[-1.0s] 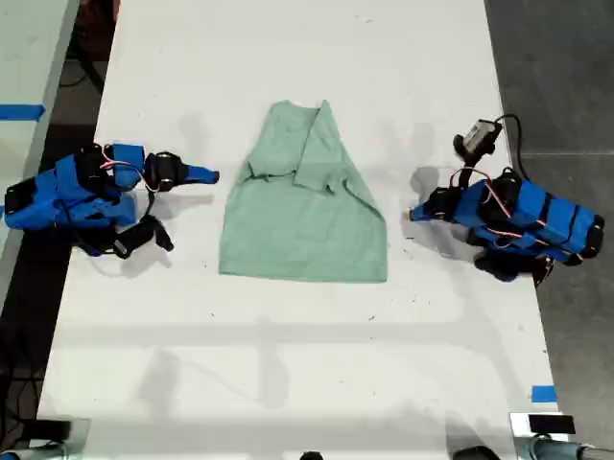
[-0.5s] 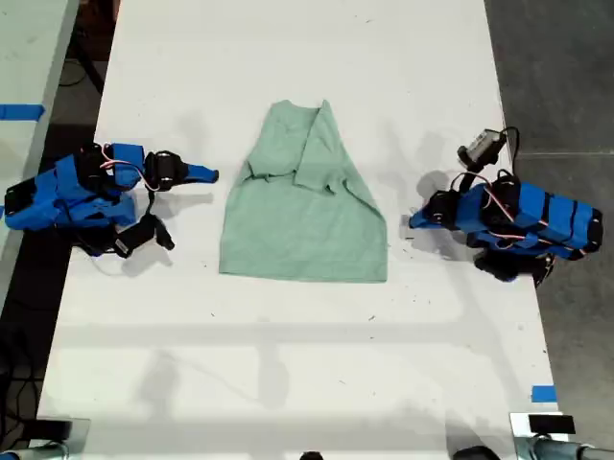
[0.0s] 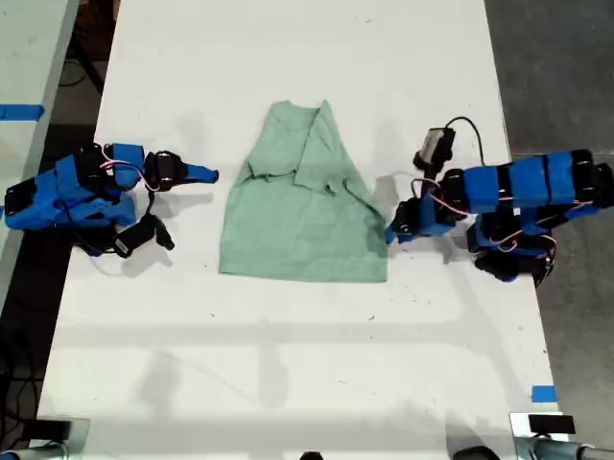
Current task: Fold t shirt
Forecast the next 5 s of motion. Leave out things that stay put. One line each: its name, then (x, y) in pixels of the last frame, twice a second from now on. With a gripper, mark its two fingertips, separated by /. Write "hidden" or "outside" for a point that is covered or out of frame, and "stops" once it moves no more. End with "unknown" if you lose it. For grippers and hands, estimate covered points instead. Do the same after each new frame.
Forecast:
robot's right gripper: (396, 235)/(402, 237) (389, 237)/(397, 238) (383, 234)/(384, 234) (315, 232)/(317, 232) (315, 231)/(335, 230) (385, 220)/(386, 221) (406, 222)/(406, 222) (410, 223)/(410, 224) stops

